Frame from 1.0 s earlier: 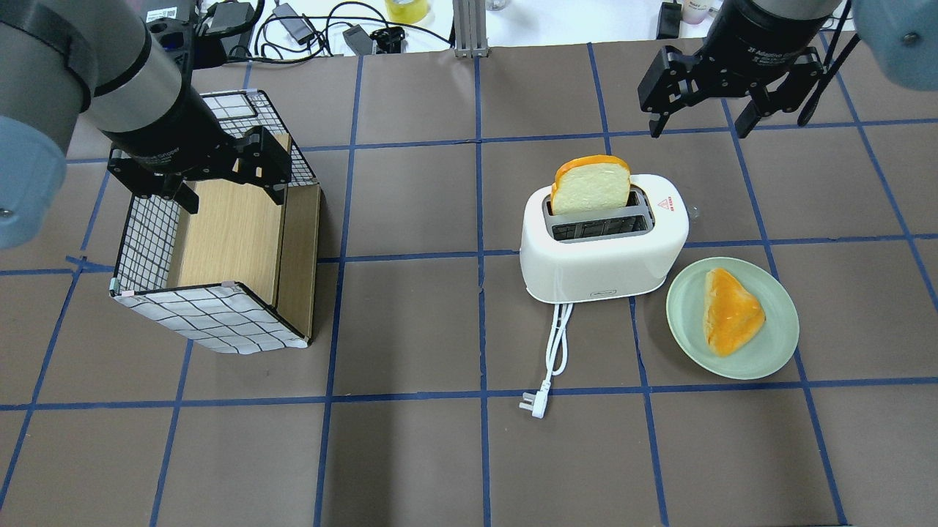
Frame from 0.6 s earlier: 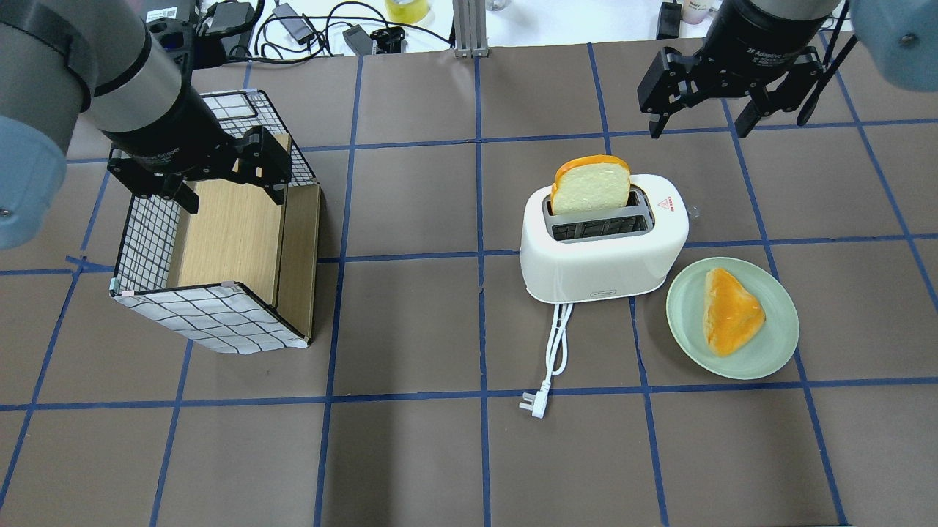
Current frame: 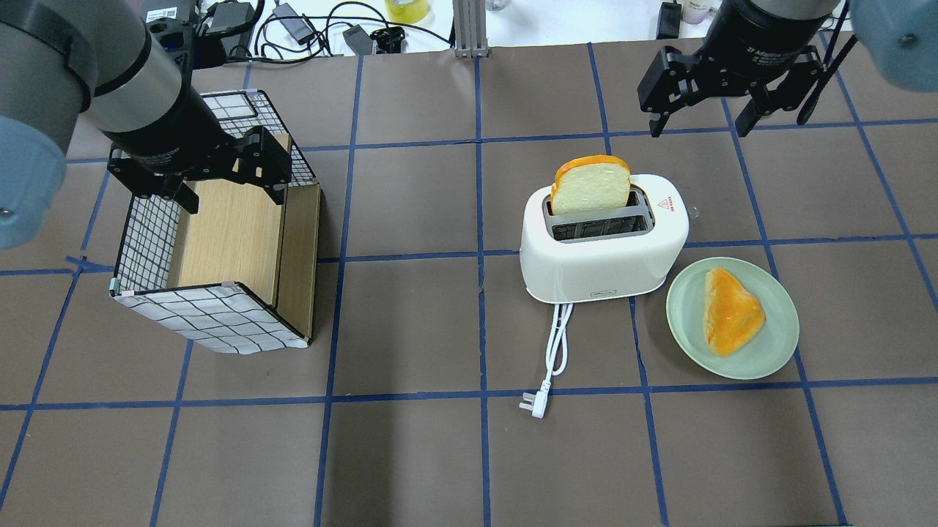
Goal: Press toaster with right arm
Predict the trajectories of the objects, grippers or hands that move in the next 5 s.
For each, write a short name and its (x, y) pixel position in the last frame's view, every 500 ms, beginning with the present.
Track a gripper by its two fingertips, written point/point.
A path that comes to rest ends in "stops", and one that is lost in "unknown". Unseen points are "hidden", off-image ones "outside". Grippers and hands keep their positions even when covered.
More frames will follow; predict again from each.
robot's right gripper: (656, 132)/(735, 132) (659, 125)/(736, 124) (704, 121)/(729, 119) (743, 129)/(743, 129) (716, 147)/(716, 147) (722, 161)/(722, 161) (702, 176)/(702, 176) (690, 191)/(690, 191) (685, 204)/(685, 204) stops

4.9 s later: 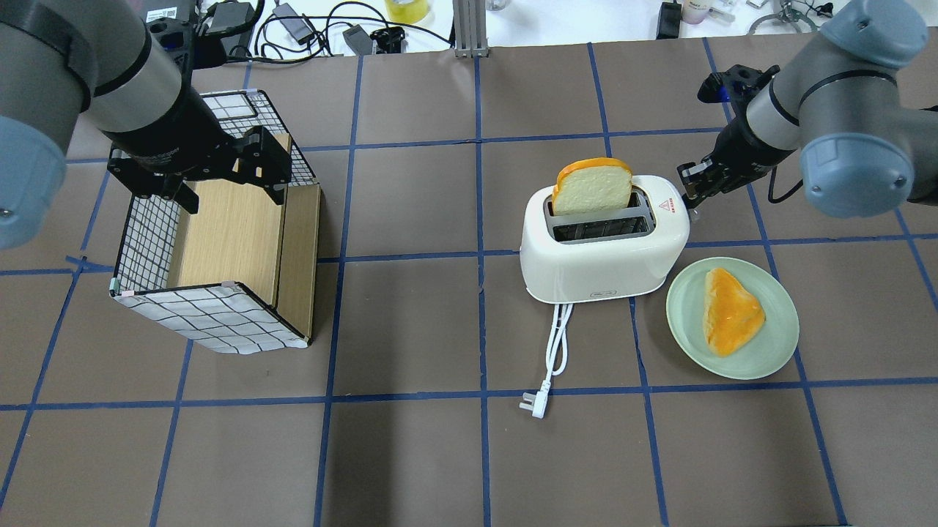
robot's right gripper: (687, 203)/(687, 203) (683, 211)/(683, 211) (681, 214)/(681, 214) (679, 216)/(679, 216) (691, 200)/(691, 200) (733, 171)/(733, 171) (780, 152)/(780, 152) (759, 151)/(759, 151) (707, 151)/(708, 151) (670, 128)/(734, 118) (652, 118)/(733, 112)

